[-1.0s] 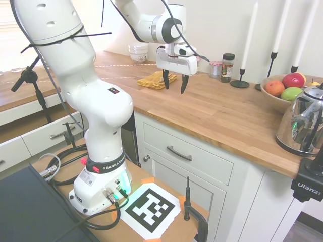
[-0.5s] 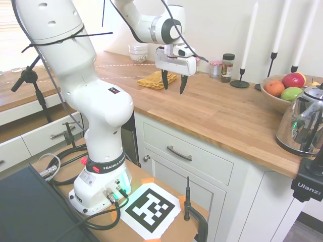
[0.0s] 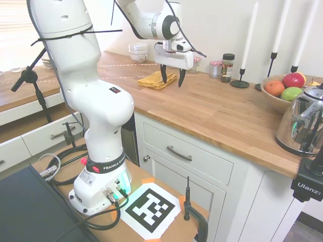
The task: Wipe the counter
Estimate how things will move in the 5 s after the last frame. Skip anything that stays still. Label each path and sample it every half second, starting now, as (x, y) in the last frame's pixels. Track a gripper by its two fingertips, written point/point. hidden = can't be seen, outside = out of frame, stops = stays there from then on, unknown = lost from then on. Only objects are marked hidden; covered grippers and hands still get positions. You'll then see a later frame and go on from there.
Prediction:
yellow cloth: (157, 80) (157, 80) (157, 80) (157, 80) (157, 80) (157, 80) (157, 80) (158, 80) (159, 80) (165, 81) (184, 87)
gripper: (180, 85)/(167, 81) (174, 74)/(161, 71) (166, 71)/(154, 70) (162, 77)/(149, 76) (162, 82)/(150, 81) (162, 82)/(150, 81) (160, 82)/(150, 81) (155, 82)/(151, 81) (154, 81)/(154, 81) (159, 82)/(159, 82) (178, 87)/(178, 87)

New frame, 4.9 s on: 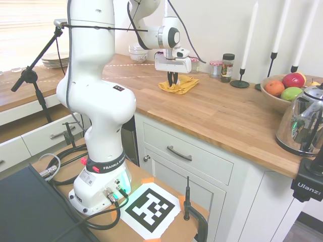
yellow cloth: (179, 85) (205, 94) (219, 99) (229, 105) (230, 105) (214, 98) (191, 90) (175, 85) (165, 82) (160, 81) (160, 82)
gripper: (173, 86)/(173, 86) (198, 95)/(198, 95) (211, 101)/(211, 101) (224, 108)/(224, 108) (225, 108)/(225, 108) (206, 99)/(206, 99) (184, 91)/(184, 91) (169, 86)/(169, 86) (158, 83)/(158, 83) (154, 81)/(154, 81) (156, 80)/(155, 80)

